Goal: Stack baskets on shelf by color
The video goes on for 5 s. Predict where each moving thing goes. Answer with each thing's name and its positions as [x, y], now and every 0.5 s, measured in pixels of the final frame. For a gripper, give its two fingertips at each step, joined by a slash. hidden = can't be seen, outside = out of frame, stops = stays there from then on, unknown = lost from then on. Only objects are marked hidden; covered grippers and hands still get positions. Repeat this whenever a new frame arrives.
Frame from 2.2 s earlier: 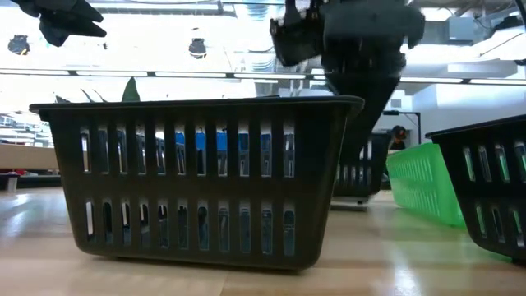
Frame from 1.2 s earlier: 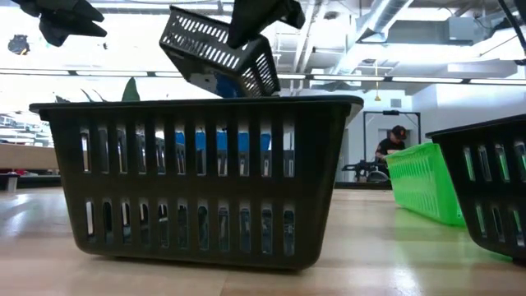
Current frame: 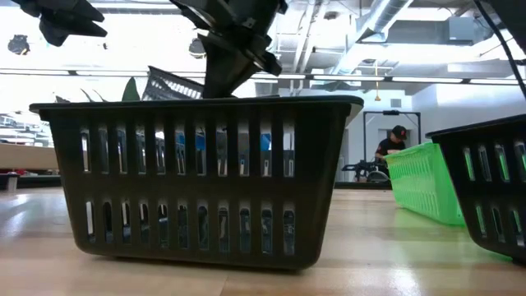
black slotted basket: [196, 110] [191, 118] [185, 132] [182, 137] stops
robot's right gripper: [203, 105]/[204, 105] [200, 104]/[205, 106] [186, 89]/[200, 97] [266, 104]/[276, 103] [234, 115]/[245, 117] [269, 106]/[277, 104] [285, 128]/[292, 125] [260, 132]/[268, 129] [259, 118]/[267, 118] [258, 79]/[269, 92] [299, 33]/[318, 69]

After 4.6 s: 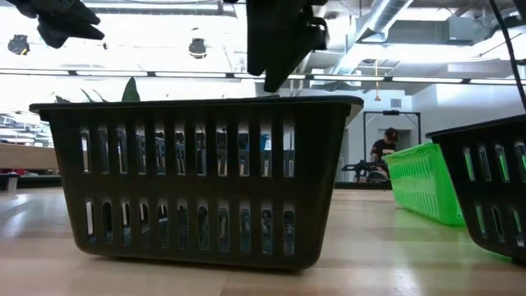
black slotted basket: [197, 181] [197, 181] [197, 181] [197, 181] [197, 181] [197, 181] [241, 178] [258, 113] [251, 41] [233, 17] [219, 61]
robot's right gripper: [256, 75]/[272, 92] [306, 35]/[324, 70] [350, 2]/[298, 40] [370, 66]/[298, 71] [356, 120]/[287, 110] [362, 164]/[292, 146] [334, 155]/[320, 152] [305, 80]/[304, 80] outside outside [212, 24]/[212, 24]

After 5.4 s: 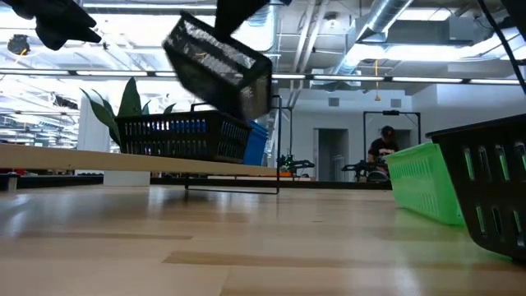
black slotted basket: [182, 137] [188, 138] [194, 138] [194, 138] [194, 138] [194, 138] [194, 138] [188, 138] [179, 138] stops
black slotted basket: [219, 67] [215, 87] [210, 107] [205, 117] [200, 126] [196, 132] [196, 132] [189, 132] [178, 132] stops
robot's right gripper: [216, 36]/[216, 36] [212, 54]/[213, 54] [208, 56]/[213, 57] [225, 59]/[229, 60] [249, 72]/[250, 72] [239, 75]/[241, 76] [275, 100]/[277, 100] [245, 121]/[247, 121] [229, 118]/[230, 118] [243, 123]/[244, 123] [329, 94]/[333, 95]

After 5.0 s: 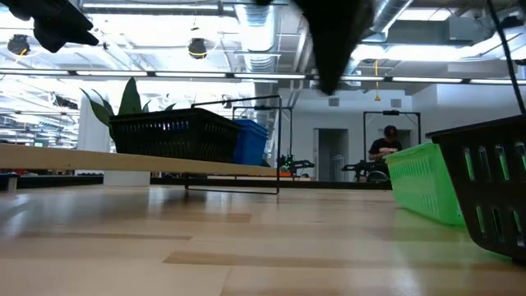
black slotted basket: [503, 187] [503, 187] [501, 174] [501, 186] [501, 186] [479, 175] [369, 118] [259, 62] [204, 53] [194, 56] [200, 60]
robot's right gripper: [329, 94]/[333, 95] outside outside outside outside outside outside [254, 15]/[254, 15] [186, 34]/[186, 35] [178, 34]/[179, 35] [183, 41]/[185, 43]

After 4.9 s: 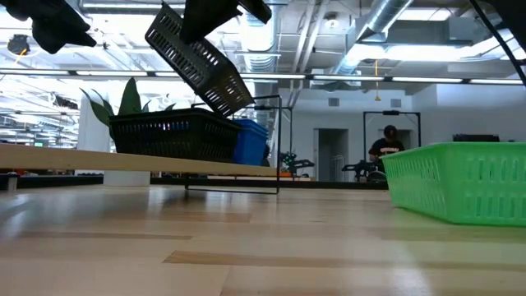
black slotted basket: [200, 60] [201, 61] [181, 96] [176, 112] [174, 121] [173, 127] stops
green slotted basket: [467, 183] [467, 183] [467, 183] [467, 183] [467, 183] [467, 183] [467, 183] [467, 183] [467, 183] [467, 183] [454, 160]
robot's right gripper: [183, 41]/[185, 42] [180, 40]/[186, 43] [178, 47]/[188, 52] [166, 64]/[177, 68] [161, 77]/[172, 80] [280, 84]/[289, 85] [420, 107]/[427, 105] [512, 78]/[482, 80] outside outside/[511, 112] outside/[508, 167]

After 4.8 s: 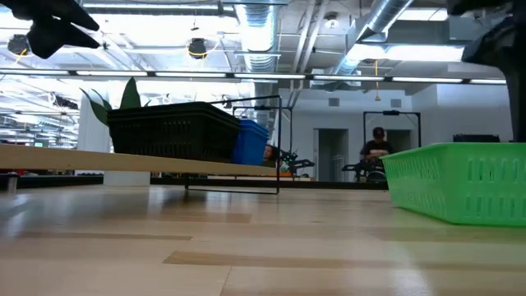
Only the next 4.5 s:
green slotted basket: [467, 183] [436, 126] [404, 69] [272, 28] [165, 10] [109, 31] [98, 60] [109, 88] [84, 109] [84, 109]
robot's right gripper: outside/[518, 140] [503, 198]/[475, 188] [409, 74]/[408, 74] outside outside [124, 51]/[121, 47] [131, 73]/[126, 68] [136, 89]/[126, 78] [144, 99]/[127, 80] [182, 43]/[169, 40]

